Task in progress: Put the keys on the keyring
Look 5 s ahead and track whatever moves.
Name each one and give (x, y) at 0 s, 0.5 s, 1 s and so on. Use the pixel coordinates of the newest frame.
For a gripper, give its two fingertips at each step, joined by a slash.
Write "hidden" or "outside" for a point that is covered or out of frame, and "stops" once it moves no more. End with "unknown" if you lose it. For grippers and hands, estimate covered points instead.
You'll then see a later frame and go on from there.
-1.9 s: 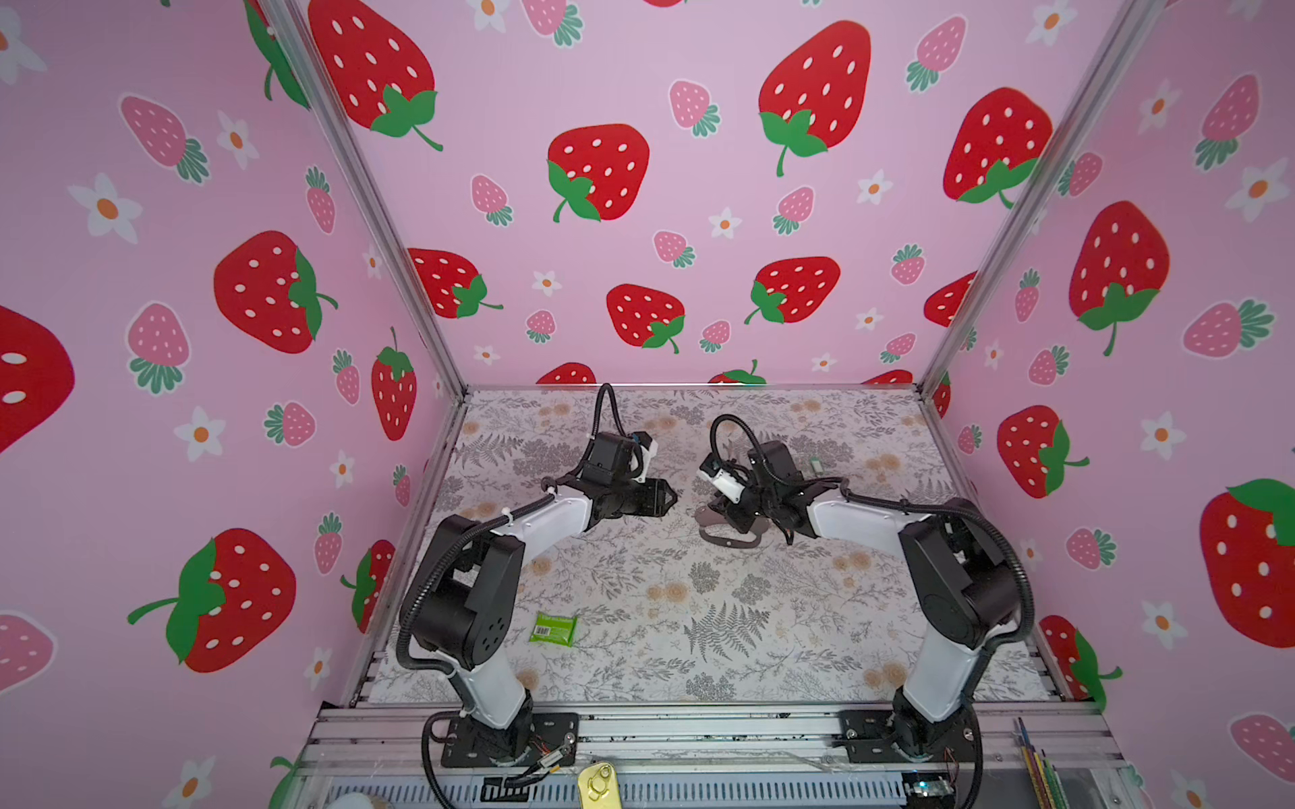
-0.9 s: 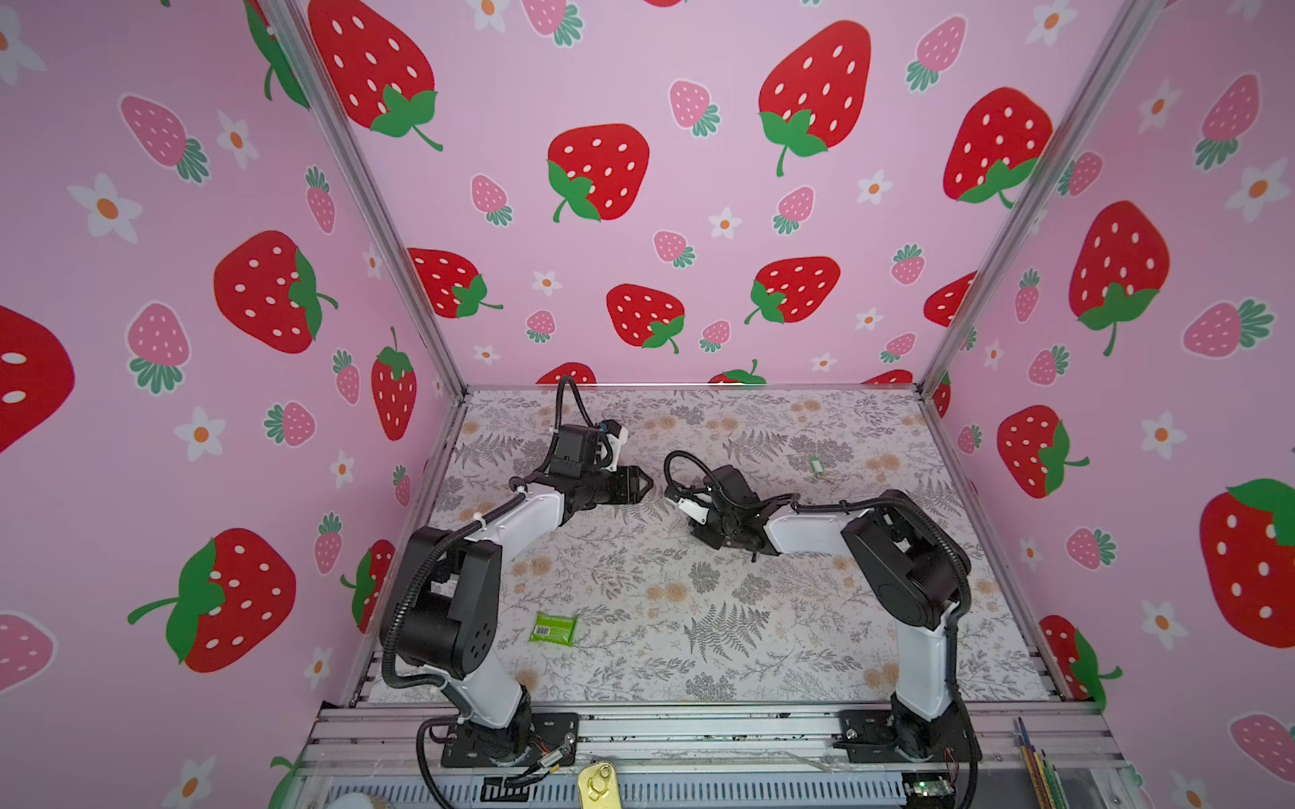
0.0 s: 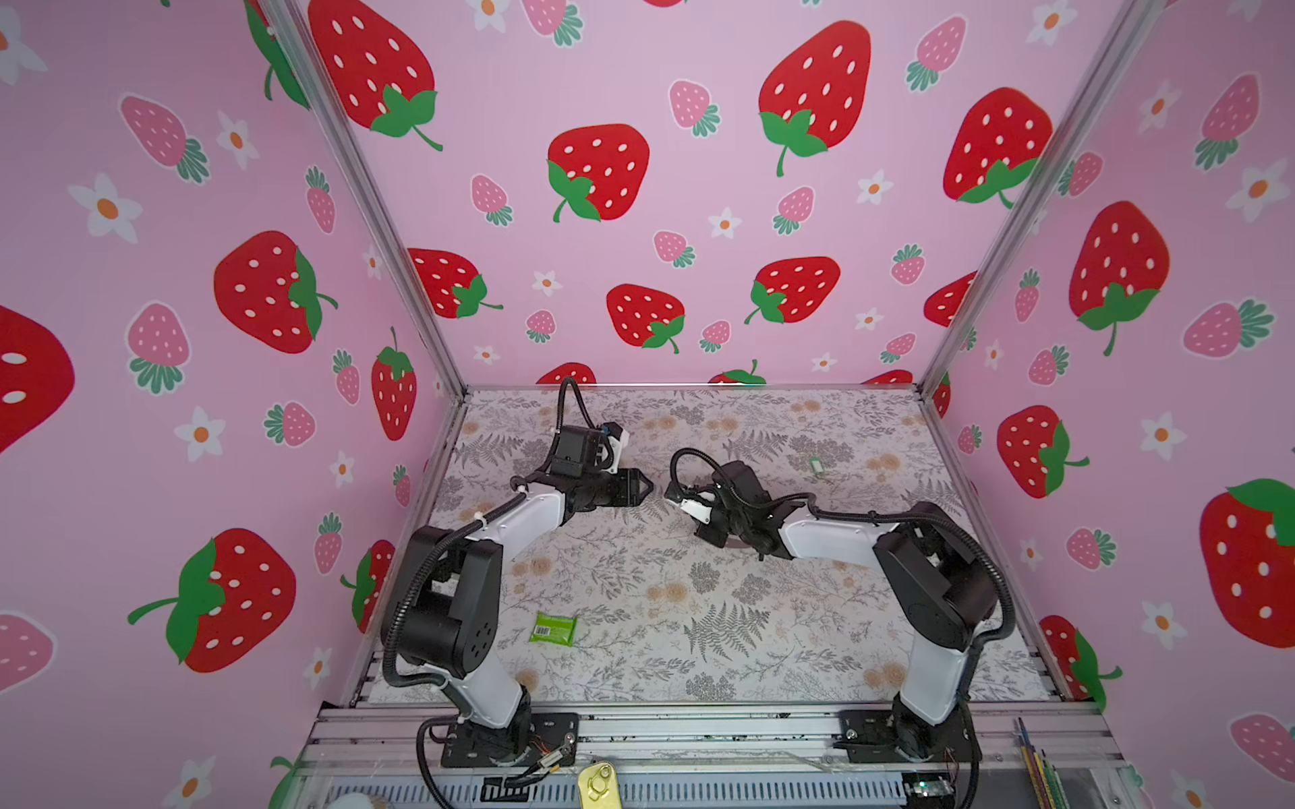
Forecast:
metal keyring: (726, 528) (723, 534) (719, 542) (714, 550) (710, 552) (712, 554) (712, 554) (708, 556) stops
robot's left gripper: (632, 486)/(652, 486) (634, 476)/(656, 482) (676, 511)/(682, 524) (685, 532)/(686, 540) (689, 538)/(690, 548) (691, 535)/(692, 545) (697, 544)/(698, 547) stops
robot's right gripper: (688, 511)/(688, 511) (691, 523)/(691, 523) (698, 522)/(698, 522) (702, 531)/(702, 531) (701, 536)/(701, 536) (702, 543)/(702, 543) (701, 543)/(701, 543) (719, 533)/(719, 520) (711, 543)/(711, 531) stops

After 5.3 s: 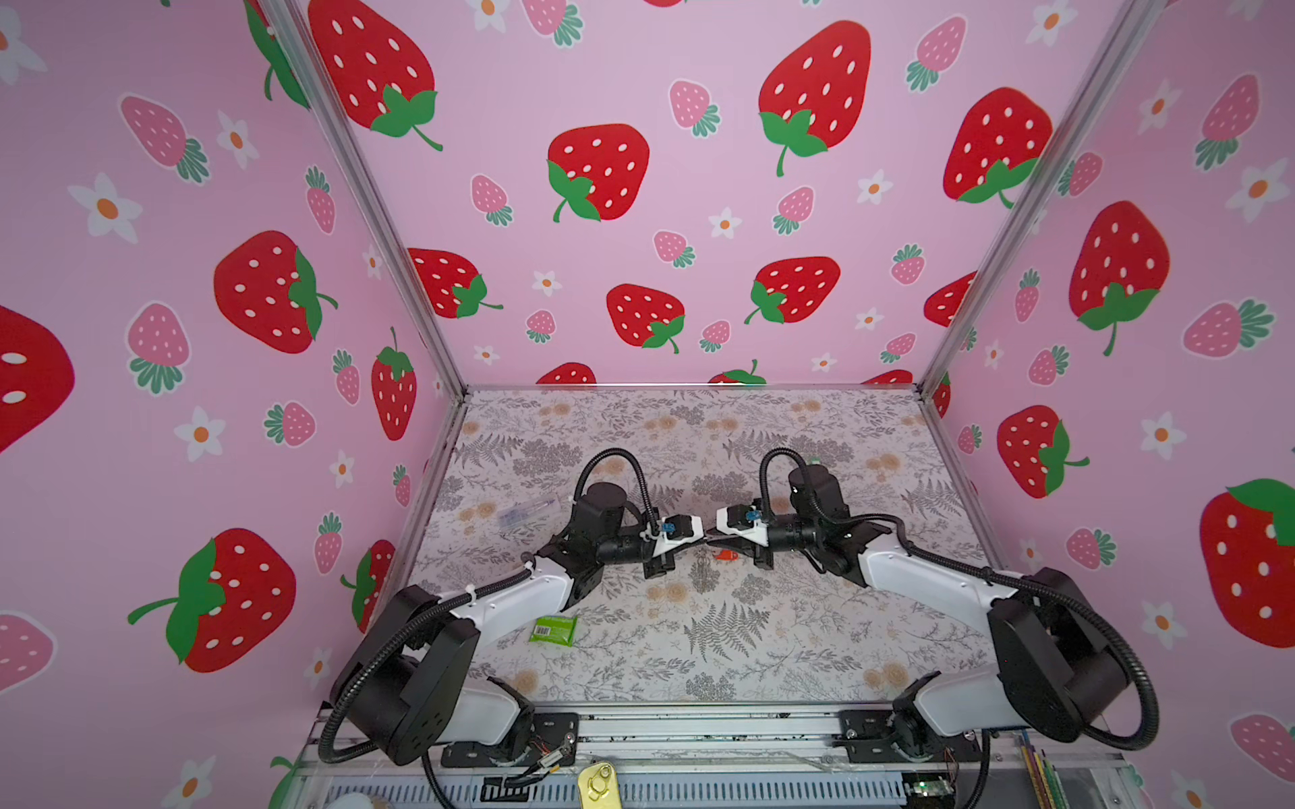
robot's right gripper: (707, 543)/(707, 535) (705, 539)/(705, 534) (707, 539)/(707, 530) (708, 535)/(709, 530) (709, 539)/(709, 539) (708, 540)/(708, 540) (707, 542)/(707, 542) (707, 541)/(707, 541) (724, 526)/(727, 512) (708, 538)/(708, 527) (700, 538)/(701, 532)

